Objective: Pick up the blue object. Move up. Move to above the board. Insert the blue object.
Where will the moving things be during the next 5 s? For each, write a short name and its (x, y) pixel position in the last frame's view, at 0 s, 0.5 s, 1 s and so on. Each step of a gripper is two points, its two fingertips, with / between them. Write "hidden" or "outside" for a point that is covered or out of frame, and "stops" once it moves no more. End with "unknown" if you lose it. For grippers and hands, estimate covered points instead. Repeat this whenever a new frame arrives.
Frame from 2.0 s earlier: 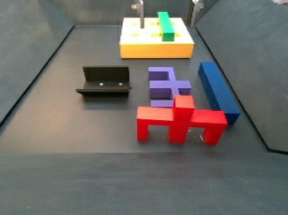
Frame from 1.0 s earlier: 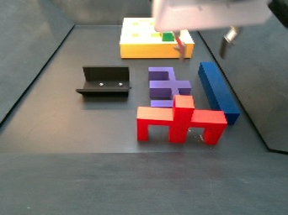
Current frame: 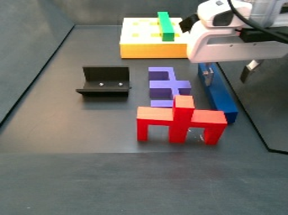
gripper: (207, 83)/(240, 81) (206, 88)/(238, 85) (201, 88)/(234, 86) (200, 91)/(232, 88) (199, 87)/(230, 84) (200, 86)/(231, 83) (198, 86)/(229, 84) (196, 88)/(226, 87) (198, 84)/(229, 84) (207, 85)/(221, 85) (205, 84)/(219, 83)

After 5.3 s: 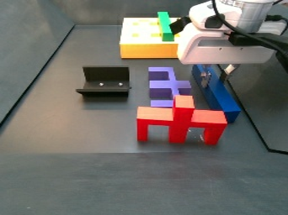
long blue block: (215, 90) (213, 88) (216, 76) (240, 30) hidden hidden hidden hidden hidden (142, 5) (141, 16)
gripper: (204, 84)/(218, 84) (201, 82)/(215, 82) (206, 68)/(221, 68) (222, 17)/(240, 18) outside outside outside outside outside outside (135, 11)/(146, 12)

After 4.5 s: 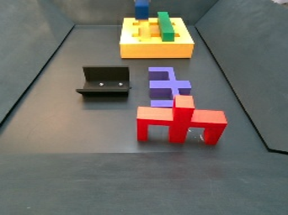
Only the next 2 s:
long blue block: (142, 5) (141, 16) (142, 24) (144, 26) (145, 27)
gripper: outside (135, 11)/(146, 12) (136, 19)/(146, 19) (138, 21)/(149, 21) (139, 23)/(149, 23)

